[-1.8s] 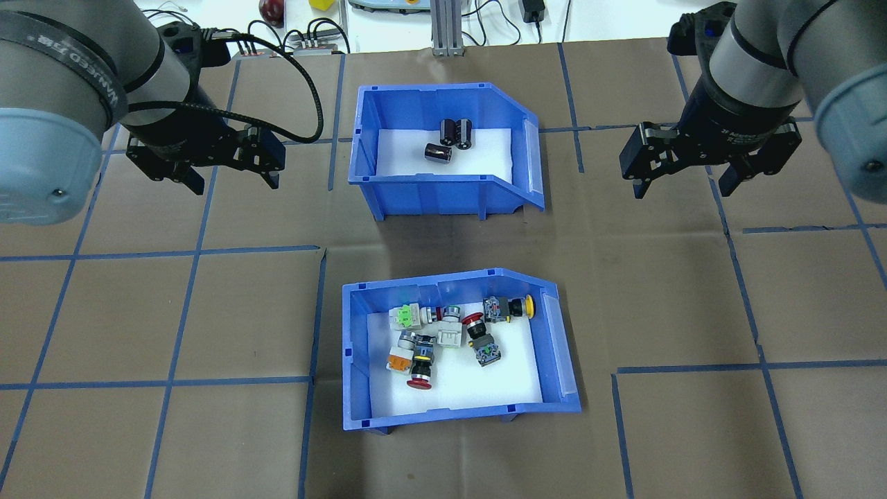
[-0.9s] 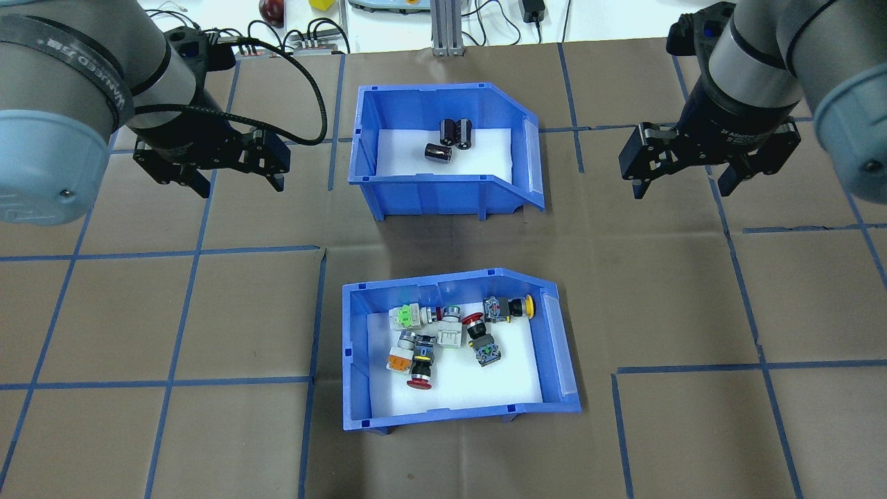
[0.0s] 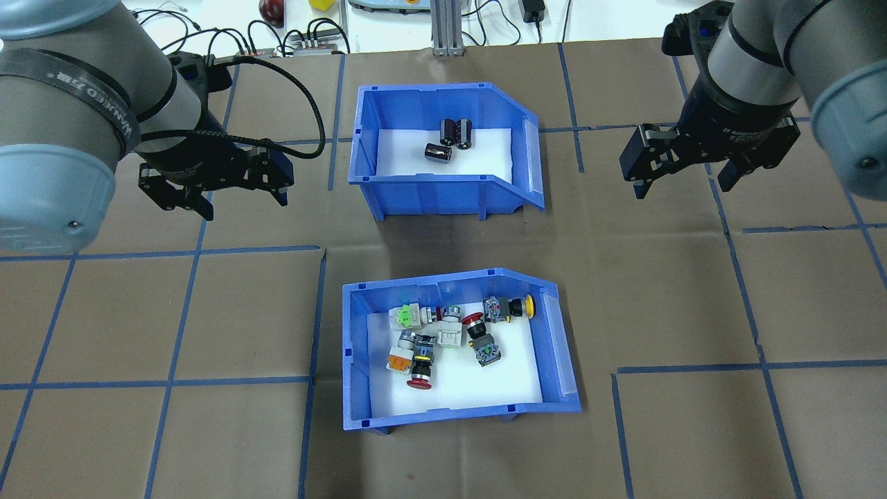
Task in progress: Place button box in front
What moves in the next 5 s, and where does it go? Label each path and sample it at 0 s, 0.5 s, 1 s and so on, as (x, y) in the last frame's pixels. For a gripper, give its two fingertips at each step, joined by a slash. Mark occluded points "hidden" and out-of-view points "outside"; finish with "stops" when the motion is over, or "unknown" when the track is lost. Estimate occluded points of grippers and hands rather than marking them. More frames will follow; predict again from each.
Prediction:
blue bin of push buttons: (459, 349) (459, 349) (459, 349) (459, 349) (459, 349) (459, 349) (459, 349) (459, 349) (459, 349) (451, 344) (431, 326)
blue bin of black capacitors: (446, 151) (446, 151) (446, 151) (446, 151) (446, 151) (446, 151) (446, 151) (446, 148) (459, 131) (538, 96) (648, 105)
robot's left gripper: (213, 211)/(281, 199) (210, 214)/(279, 197) (225, 265)/(287, 227) (280, 334)/(318, 274) (357, 392)/(369, 322) (405, 436)/(396, 366) (423, 452)/(412, 384) (437, 460)/(426, 395) (436, 424)/(436, 419) (456, 418)/(456, 418) (431, 378)/(431, 378)
robot's right gripper: (641, 192)/(721, 186) (627, 171)/(701, 160) (581, 154)/(637, 123) (485, 158)/(513, 113) (427, 176)/(439, 129) (420, 193)/(425, 149) (418, 201)/(421, 174) (420, 187)/(421, 184) (429, 167)/(429, 164) (518, 123)/(517, 120) (660, 127)/(659, 124)

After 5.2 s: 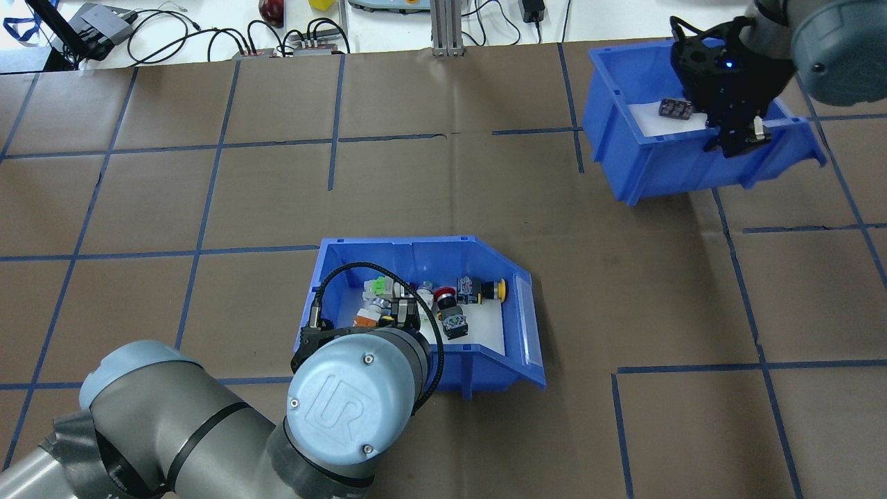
blue bin of push buttons: (420, 316) (413, 283) (413, 230) (437, 161) (461, 123) (469, 128) (473, 138) (473, 146) stops
blue bin of black capacitors: (699, 119) (740, 171) (745, 186) (744, 190) (742, 192) (742, 197) (742, 217) (735, 247) (718, 276) (690, 302) (662, 310)
robot's left gripper: (413, 351)/(413, 351) (404, 317)/(404, 317) (402, 273)/(402, 273) (430, 167)/(430, 167) (458, 141)/(458, 141) (466, 149)/(466, 141) (469, 183)/(467, 128) (447, 197)/(450, 137) (367, 255)/(408, 195) (260, 275)/(339, 246) (197, 244)/(273, 252)
robot's right gripper: (709, 151)/(707, 148) (754, 212)/(752, 208) (760, 230)/(758, 226) (755, 236)/(753, 231) (753, 238)/(751, 233) (754, 240)/(753, 236) (751, 267)/(749, 263) (744, 302)/(743, 297) (725, 334)/(723, 329) (696, 363)/(694, 358) (645, 377)/(645, 371)

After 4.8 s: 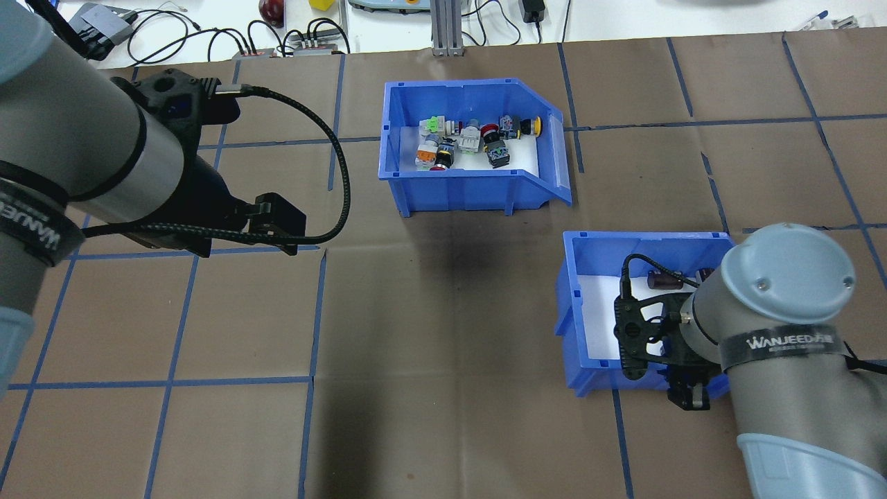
blue bin of black capacitors: (671, 312) (648, 306) (622, 293) (557, 285) (506, 283) (496, 287) stops
robot's left gripper: (210, 249)/(290, 248) (189, 250)/(261, 261) (182, 249)/(255, 260) (183, 237)/(255, 248) (179, 212)/(251, 224) (170, 209)/(245, 221) (168, 223)/(244, 230) (175, 254)/(250, 258) (175, 254)/(249, 259) (186, 208)/(257, 215) (202, 184)/(273, 192)
robot's right gripper: (664, 374)/(663, 369) (625, 374)/(625, 368) (601, 360)/(601, 354) (531, 346)/(531, 340) (472, 340)/(472, 335) (474, 348)/(473, 343) (475, 376)/(472, 320) (487, 377)/(484, 312) (548, 354)/(554, 285) (616, 276)/(644, 215) (627, 212)/(692, 177)

